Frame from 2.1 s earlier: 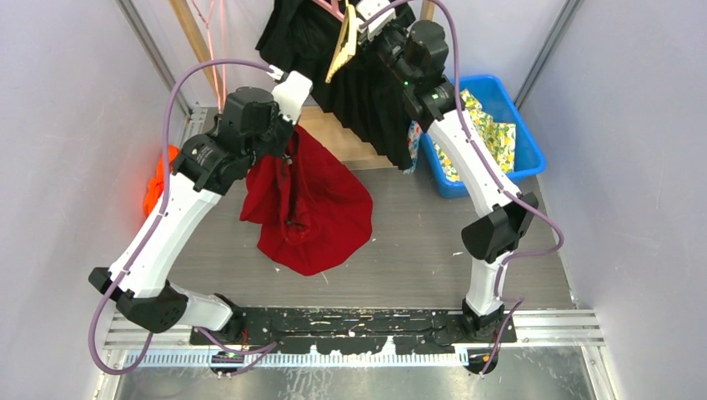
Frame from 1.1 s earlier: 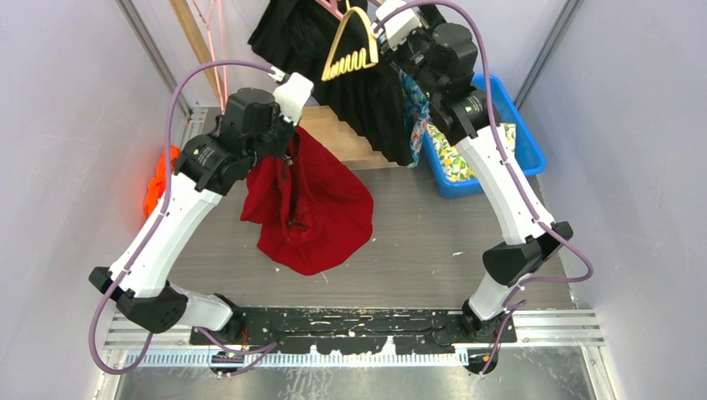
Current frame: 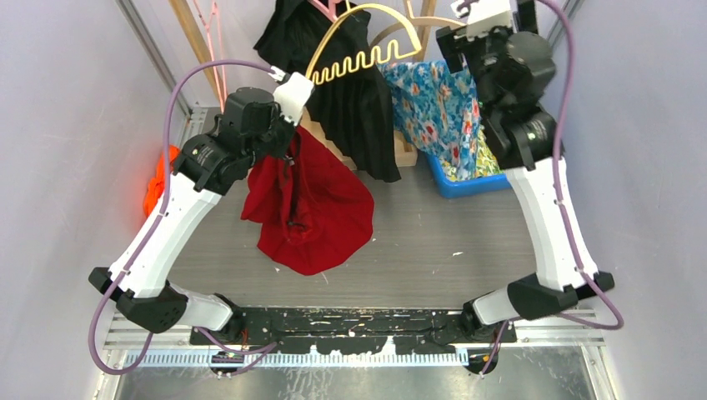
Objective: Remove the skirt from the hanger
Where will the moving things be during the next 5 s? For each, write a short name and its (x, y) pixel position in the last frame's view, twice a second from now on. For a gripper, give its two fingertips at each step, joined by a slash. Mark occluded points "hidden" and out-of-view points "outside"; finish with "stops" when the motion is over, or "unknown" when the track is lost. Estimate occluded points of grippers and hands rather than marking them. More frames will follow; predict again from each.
red skirt: (310, 206) (311, 203) (323, 199) (342, 202) (338, 203) (319, 210) (337, 214) (377, 182) (435, 118) (471, 81) (545, 66)
yellow wavy hanger: (362, 41) (349, 47) (344, 50) (345, 48) (345, 50) (344, 50) (344, 50) (345, 49) (349, 47) (349, 46) (344, 50)
blue floral garment: (433, 113) (408, 99) (409, 100) (409, 99) (400, 94) (396, 91) (397, 91) (400, 91) (404, 91) (407, 94) (416, 87)
wooden arched hanger: (425, 27) (410, 31) (408, 36) (408, 39) (403, 40) (400, 42) (401, 42) (402, 38) (402, 30) (402, 27) (408, 26)
robot's left gripper: (289, 133)/(290, 133) (293, 133)/(294, 134) (315, 124)/(317, 125) (337, 129)/(338, 129) (318, 132)/(319, 133) (312, 140)/(313, 141) (294, 168)/(308, 180) (246, 151)/(277, 158) (287, 149)/(316, 159) (291, 141)/(320, 152) (303, 142)/(329, 156)
robot's right gripper: (460, 32)/(511, 13) (430, 41)/(477, 24) (408, 99)/(450, 78) (346, 181)/(374, 154) (342, 173)/(372, 143) (308, 182)/(326, 148) (326, 173)/(327, 171) (361, 170)/(362, 169) (464, 65)/(467, 63) outside outside

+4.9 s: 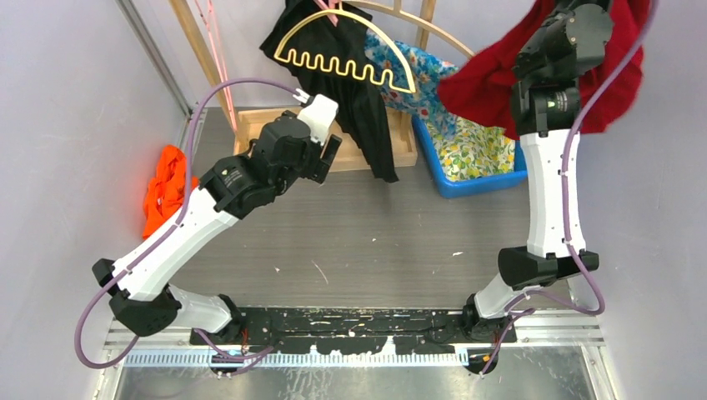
red skirt: (549, 66) (512, 65) (485, 75) (472, 104) (465, 125) (466, 130) (466, 134) (464, 133) stops
blue floral garment: (418, 86) (403, 89) (395, 92) (397, 96) (401, 99) (405, 102) (406, 104) (404, 101) (402, 97) (397, 91) (391, 84)
wooden arched hanger: (409, 24) (401, 37) (397, 44) (400, 44) (404, 43) (406, 41) (407, 40) (407, 42) (408, 44) (403, 44) (399, 44)
robot's left gripper: (301, 142)/(328, 156) (306, 139)/(332, 153) (283, 130)/(309, 141) (285, 137)/(311, 148) (282, 135)/(308, 147) (282, 135)/(309, 147) (285, 137)/(311, 148) (286, 137)/(312, 149) (283, 137)/(314, 150) stops
robot's right gripper: outside (534, 10)/(536, 11) (509, 43)/(511, 44) (480, 114)/(482, 114) (466, 98)/(497, 109) (503, 42)/(519, 48) (433, 19)/(460, 19) (396, 19)/(420, 17) (387, 14)/(408, 12) (381, 17)/(394, 16) (383, 16)/(396, 15)

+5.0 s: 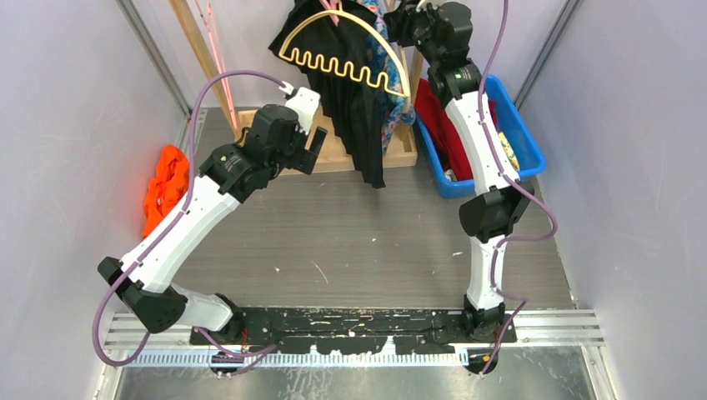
blue floral garment: (391, 84) (387, 92) (383, 101) (394, 103) (408, 104) (408, 105) (405, 106) (400, 103) stops
wooden arched hanger: (399, 44) (392, 47) (385, 50) (395, 45) (408, 39) (409, 39) (407, 41) (403, 42) stops
robot's left gripper: (279, 138)/(311, 152) (276, 137)/(307, 150) (273, 137)/(306, 150) (266, 86)/(306, 100) (273, 80)/(315, 94) (267, 107)/(307, 121) (261, 119)/(301, 133) (263, 122)/(302, 137) (263, 123)/(303, 137) (251, 125)/(292, 138) (251, 126)/(292, 139)
robot's right gripper: (383, 17)/(397, 15) (393, 7)/(393, 7) (388, 8)/(408, 2) (395, 11)/(424, 2) (398, 7)/outside (368, 14)/outside (360, 22)/(387, 5) (360, 31)/(387, 11) (355, 42)/(381, 23) (347, 46)/(360, 36) (345, 38)/(359, 29)

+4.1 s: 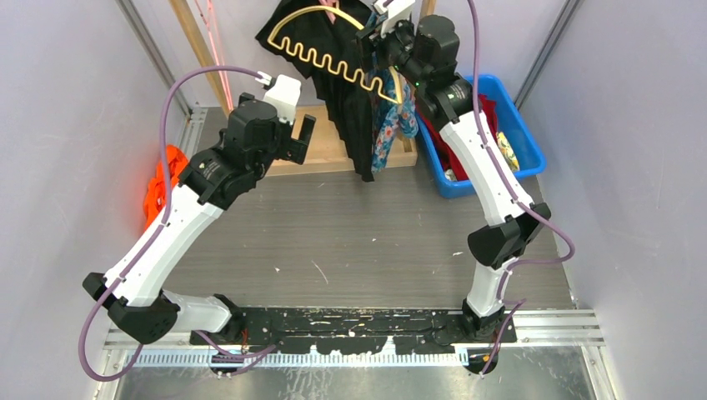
yellow wavy hanger: (335, 50) (334, 51) (334, 52) (334, 52) (335, 53) (340, 52) (341, 51) (333, 54) (324, 58) (324, 60) (316, 57)
black pleated skirt: (333, 77) (333, 79) (334, 80) (335, 81) (338, 83) (345, 85) (347, 86) (341, 86) (333, 86) (333, 86) (326, 85)
blue floral garment: (393, 97) (395, 98) (397, 100) (399, 101) (402, 102) (409, 102) (407, 98) (389, 90) (366, 98) stops
wooden arched hanger: (398, 42) (399, 41) (401, 41) (402, 40) (404, 38) (405, 34) (404, 31) (394, 34) (375, 47) (368, 48) (369, 44)
robot's left gripper: (262, 123)/(302, 137) (250, 124)/(291, 138) (251, 126)/(292, 139) (250, 124)/(290, 138) (258, 56)/(304, 65) (317, 63)/(351, 60) (315, 55)/(348, 51) (313, 52)/(346, 49) (316, 43)/(349, 38) (329, 46)/(361, 42) (314, 43)/(336, 43)
robot's right gripper: (351, 43)/(376, 25) (346, 45)/(360, 35) (346, 25)/(360, 16) outside (362, 21)/(396, 5) (406, 24)/(445, 8) (404, 34)/(442, 18) (370, 55)/(401, 40) (346, 66)/(376, 48) (338, 70)/(367, 52) (323, 79)/(351, 60)

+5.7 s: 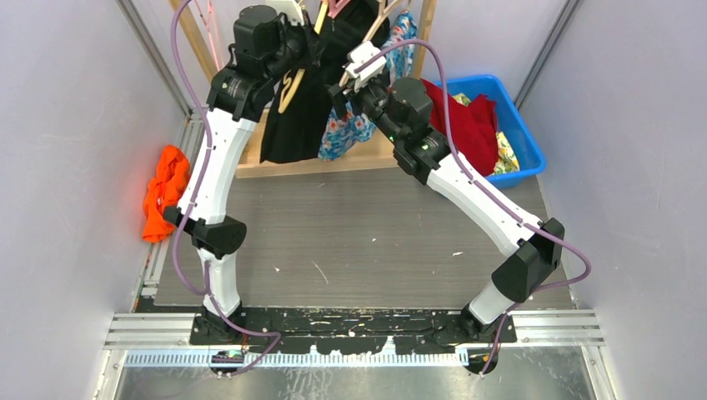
black pleated skirt: (315, 84) (322, 84) (320, 84) (322, 82) (321, 76) (318, 75) (317, 77) (318, 77) (326, 76) (331, 67) (324, 74)
pink plastic hanger: (338, 7) (356, 7) (354, 7) (350, 6) (342, 4) (336, 3) (340, 4) stops
robot's left gripper: (323, 41)/(325, 41) (334, 38)/(336, 38) (332, 39)/(334, 39) (330, 39)/(332, 39) (323, 40)/(325, 40) (322, 33)/(323, 33) (325, 31)/(326, 31) (318, 25)/(325, 22) (328, 22)/(333, 20) (334, 21)/(334, 21) (326, 24)/(326, 24)
robot's right gripper: (326, 86)/(353, 64) (326, 88)/(353, 66) (329, 94)/(355, 72) (332, 95)/(358, 73) (334, 94)/(361, 72) stops

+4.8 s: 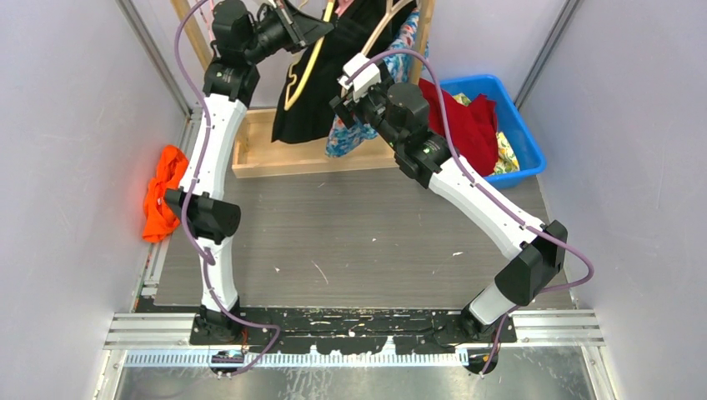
yellow wavy hanger: (307, 49) (293, 49) (280, 53) (277, 54) (276, 54) (275, 55) (271, 60) (271, 59) (268, 52) (249, 47) (261, 52)
black pleated skirt: (328, 71) (314, 79) (304, 86) (301, 92) (300, 91) (300, 95) (305, 122) (333, 202) stops
pink plastic hanger: (344, 6) (345, 7) (335, 11) (332, 13) (331, 13) (330, 16) (323, 44) (328, 143) (320, 145) stops
blue floral garment: (368, 95) (370, 95) (362, 97) (355, 108) (376, 97) (385, 95) (407, 90) (410, 78) (418, 80) stops
wooden arched hanger: (376, 33) (377, 33) (381, 35) (378, 37) (386, 37) (400, 35) (416, 45) (418, 39) stops
robot's left gripper: (330, 25)/(330, 24) (318, 21)/(319, 20) (305, 24)/(305, 24) (301, 27)/(302, 26) (301, 27)/(302, 27) (302, 32)/(302, 32) (294, 46)/(294, 46) (292, 48)/(293, 48) (291, 28)/(291, 28) (268, 13)/(269, 13) (254, 31)/(262, 25)
robot's right gripper: (338, 97)/(365, 74) (338, 97)/(365, 74) (341, 88)/(359, 74) (333, 56)/(359, 41) (325, 93)/(358, 70) (312, 81)/(347, 53) (309, 77)/(338, 58) (321, 62)/(355, 44) (323, 69)/(356, 51) (336, 63)/(369, 46) (339, 63)/(374, 45)

